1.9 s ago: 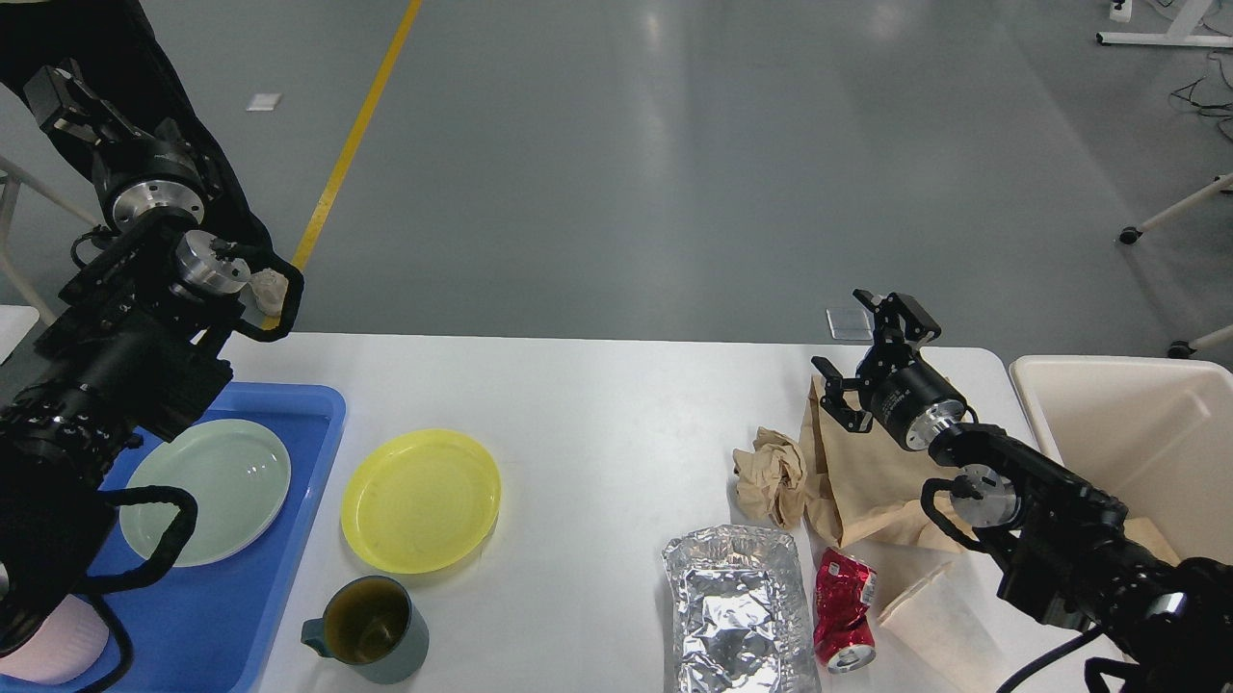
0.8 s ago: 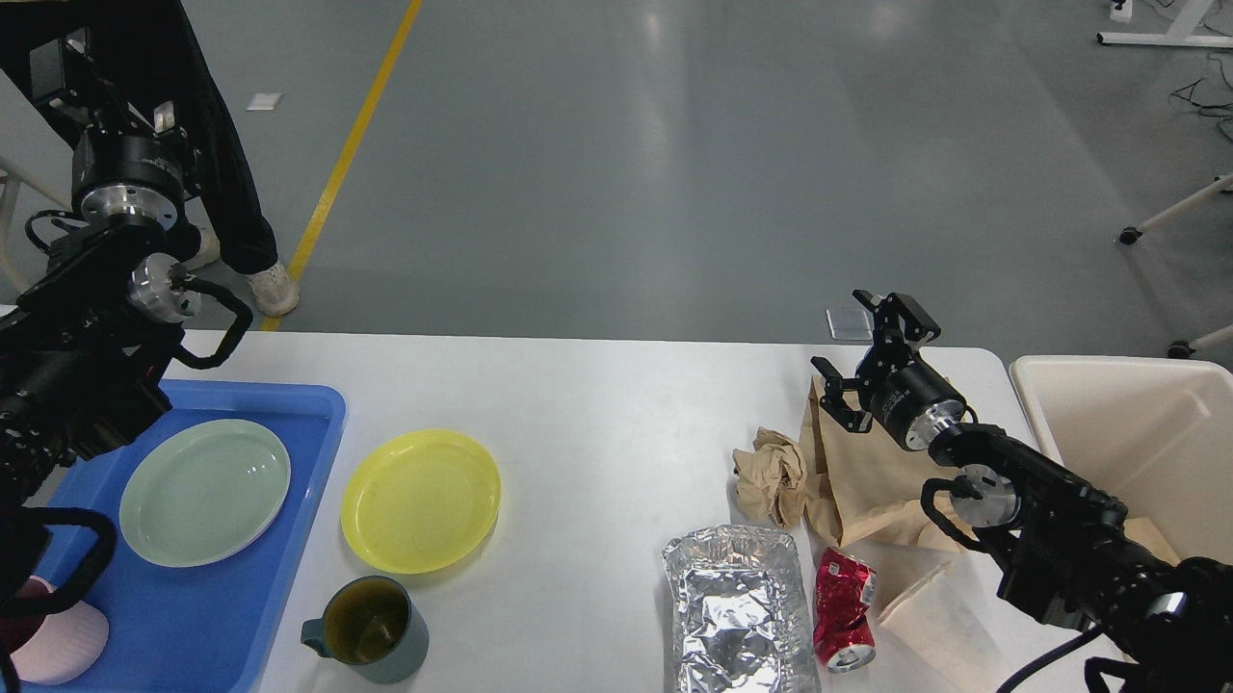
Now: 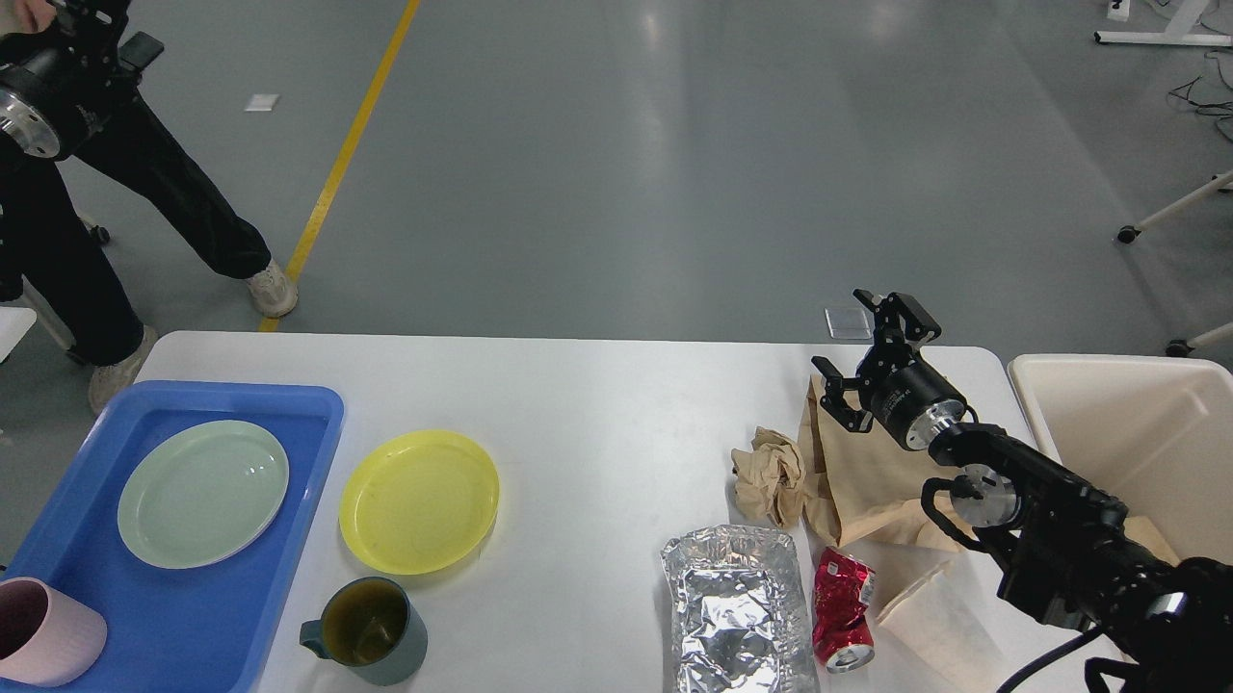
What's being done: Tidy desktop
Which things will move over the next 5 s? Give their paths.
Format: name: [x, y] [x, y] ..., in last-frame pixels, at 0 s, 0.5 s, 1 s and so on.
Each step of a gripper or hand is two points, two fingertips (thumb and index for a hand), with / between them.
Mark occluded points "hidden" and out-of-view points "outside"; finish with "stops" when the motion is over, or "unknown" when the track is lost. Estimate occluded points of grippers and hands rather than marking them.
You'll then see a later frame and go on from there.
human hand: [27, 27]/[46, 33] [30, 52]/[55, 71] [4, 73]/[23, 94] [79, 62]/[98, 83] outside outside outside outside outside outside outside
robot's left gripper: outside/[153, 32] [364, 208]/[326, 262] [348, 264]/[293, 315] [377, 278]/[306, 317] [425, 285]/[354, 321] [467, 434]/[391, 468] [455, 549]/[374, 582] [465, 557]/[389, 575] [470, 568]/[395, 579] [464, 592]/[384, 608] [464, 592]/[386, 606]

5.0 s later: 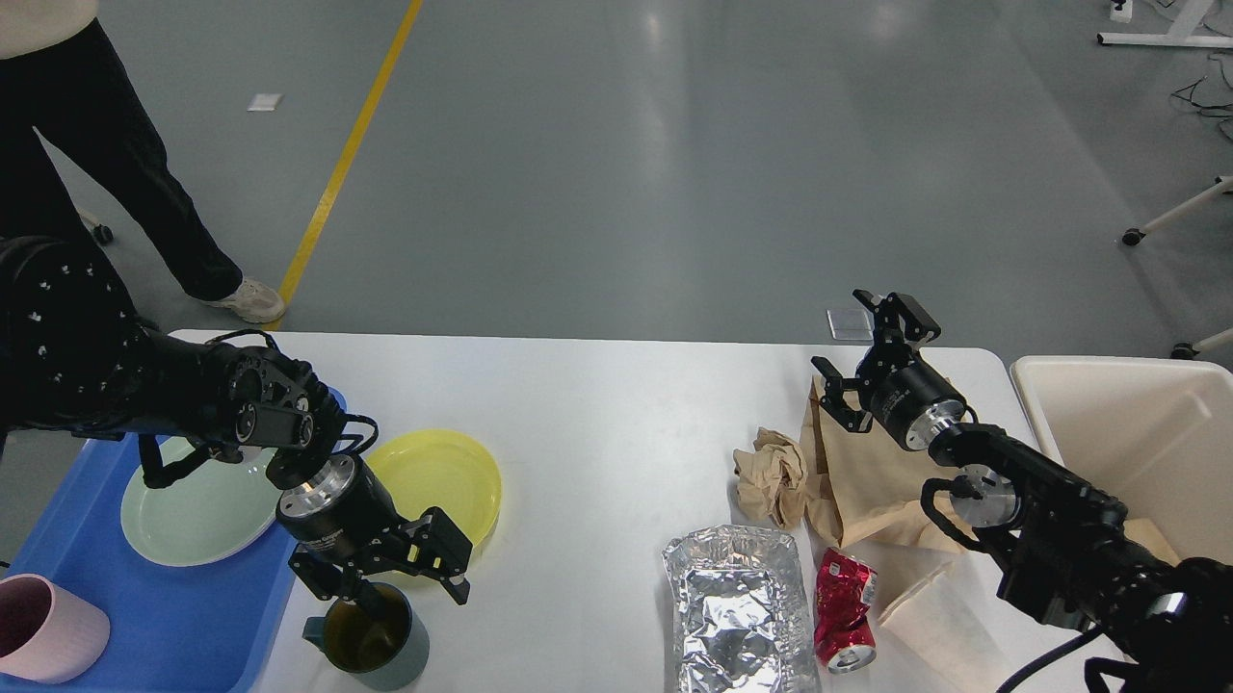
dark teal mug: [372, 635] [370, 639] [358, 651] [347, 662] [354, 645] [325, 549] [232, 548] [184, 581] [186, 598] [189, 614] [182, 643]
robot's left gripper: [464, 593]/[387, 606] [457, 616]/[381, 628] [416, 630]/[374, 632] [387, 655]/[387, 655] [380, 657]/[380, 657] [351, 513]/[351, 513] [255, 533]/[255, 533] [210, 561]/[210, 561] [211, 584]/[210, 584] [207, 592]/[206, 592] [220, 621]/[218, 622]

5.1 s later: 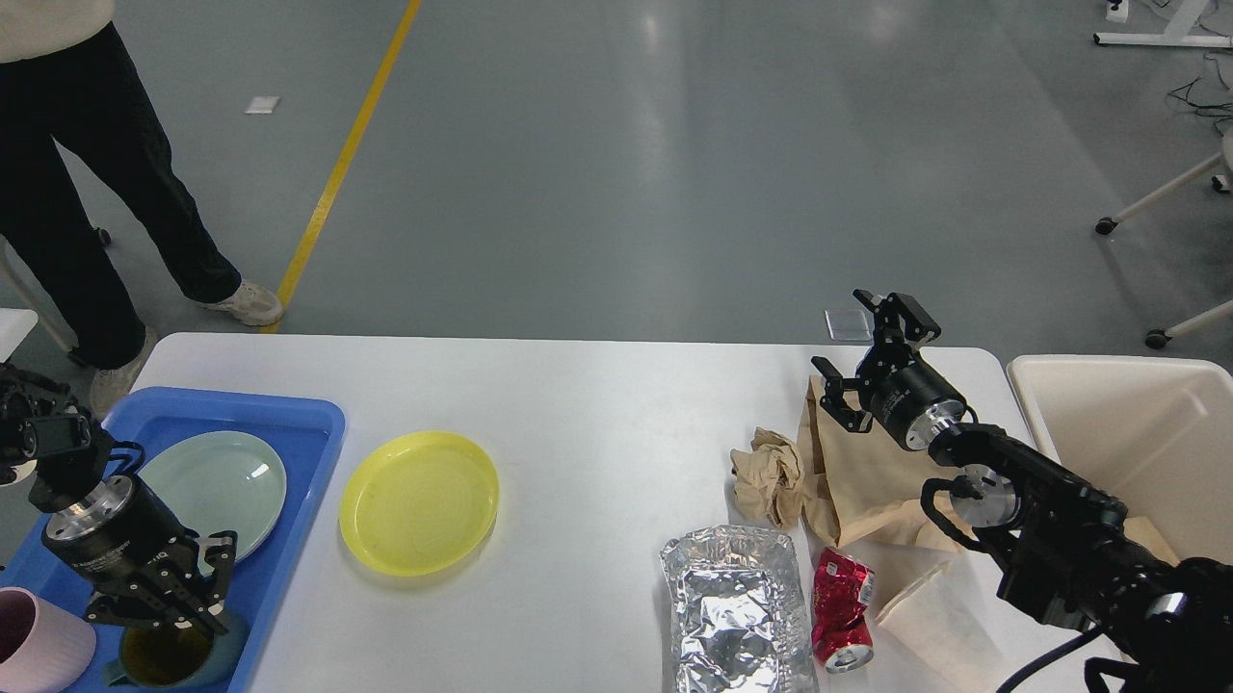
robot's left gripper: [221, 624]/[218, 625] [254, 595]/[180, 627] [245, 546]/[160, 580] [327, 406]/[245, 425] [385, 455]/[306, 464] [391, 482]/[318, 486] [387, 509]/[316, 515] [399, 510]/[332, 526] [392, 516]/[326, 542] [385, 523]/[329, 547] [377, 539]/[350, 551]

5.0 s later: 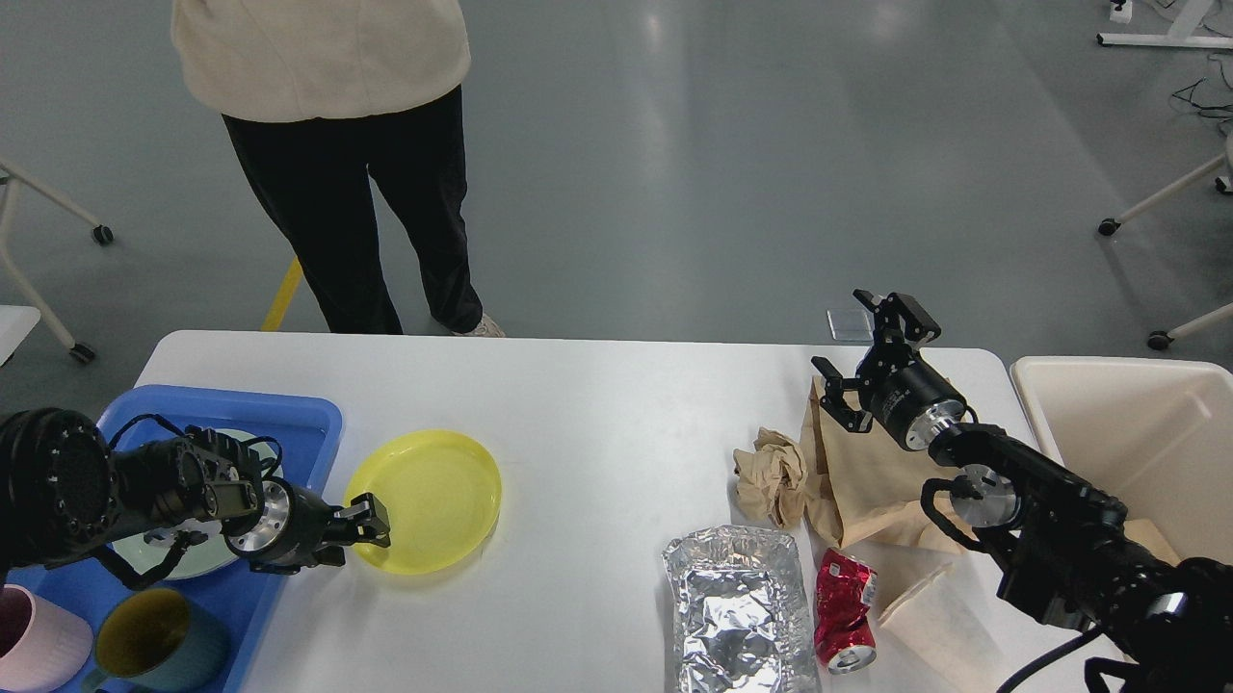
yellow plate: [424, 502] [445, 569] [423, 521] [398, 482] [268, 480] [187, 496] [165, 488] [173, 481] [174, 495] [189, 500] [195, 502]
robot's left gripper: [377, 539]/[349, 551] [369, 572]/[366, 574] [370, 576]/[370, 576] [323, 505]/[323, 505] [139, 502]/[139, 502] [90, 522]/[90, 523] [62, 507]/[61, 508] [75, 499]/[73, 499] [95, 498]/[44, 516] [114, 487]/[23, 519] [174, 387]/[91, 423]

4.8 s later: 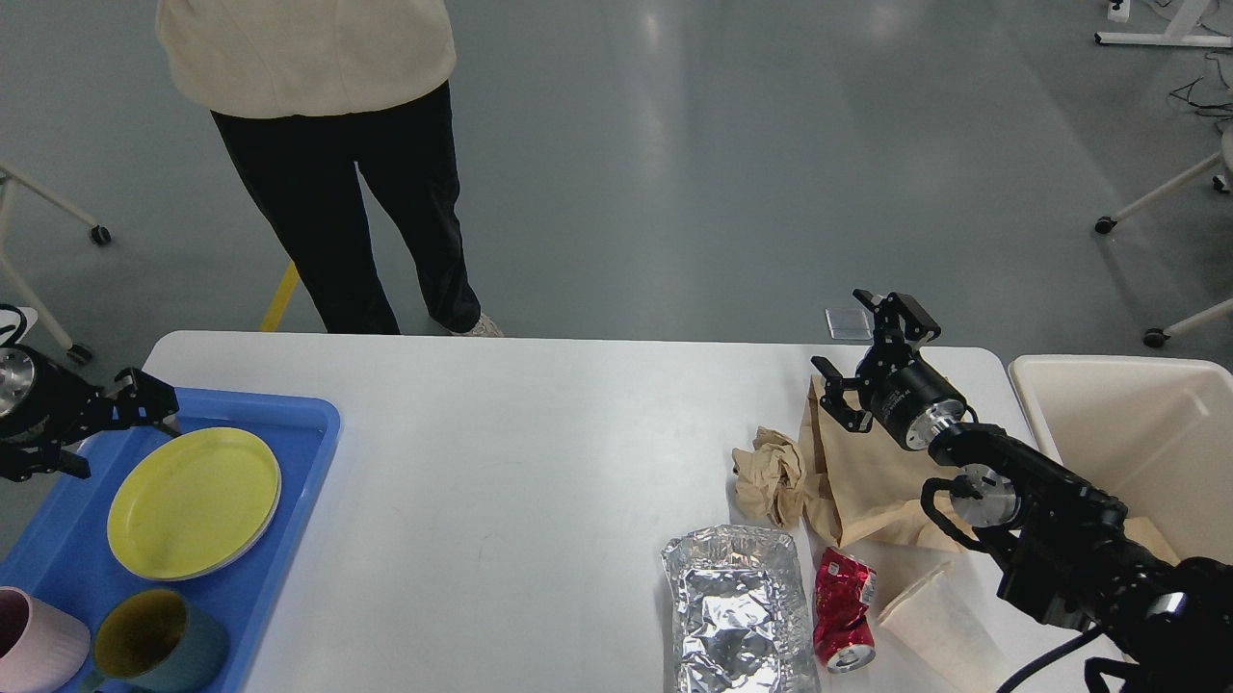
human hand: outside outside outside outside outside outside outside outside outside [1027, 0]/[1004, 6] [1132, 0]/[1111, 7]
robot's left gripper: [164, 450]/[79, 487] [180, 206]/[100, 240] outside/[142, 16] outside/[189, 37] [355, 10]/[354, 90] [362, 43]/[382, 122] [423, 131]/[456, 199] [422, 213]/[460, 273] [420, 226]/[459, 285] [381, 236]/[422, 294] [378, 242]/[419, 299]

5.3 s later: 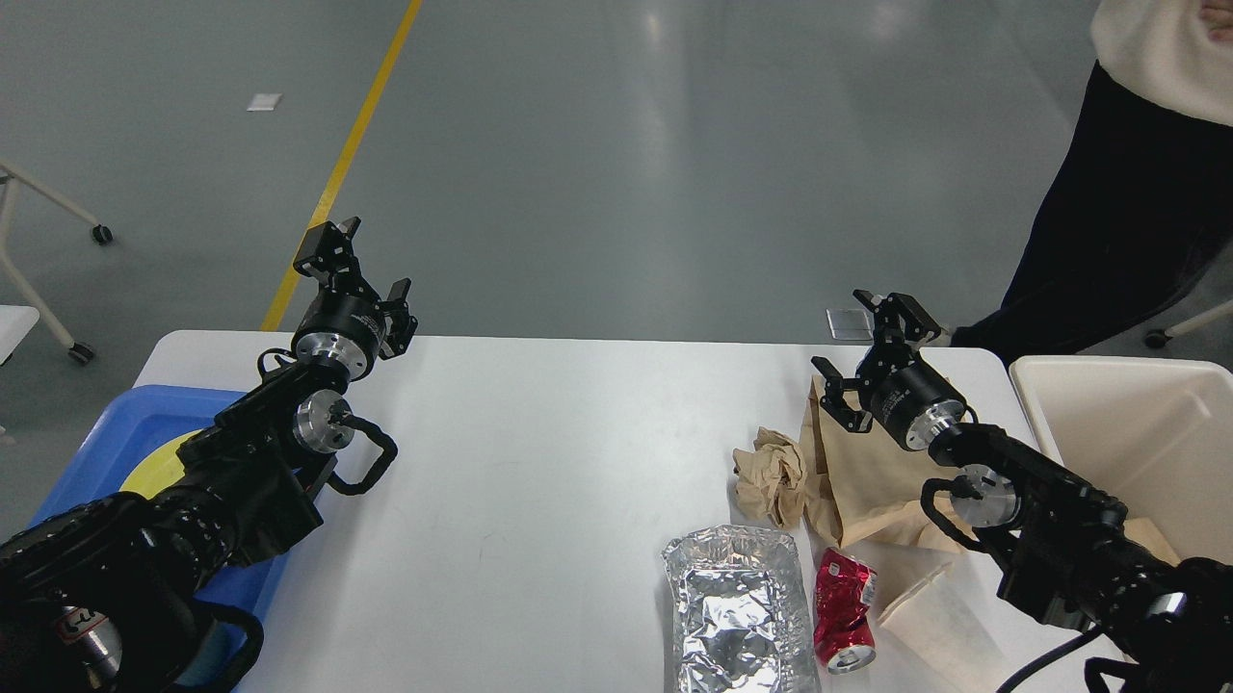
robot's right gripper: [852, 287]/[815, 349] [852, 287]/[815, 349] [852, 287]/[815, 349] [852, 287]/[815, 349] [852, 287]/[815, 349] [852, 274]/[816, 337] [917, 215]/[874, 281] [1083, 176]/[1034, 248] [1079, 235]/[1074, 308] [1112, 185]/[1143, 251] [1199, 146]/outside

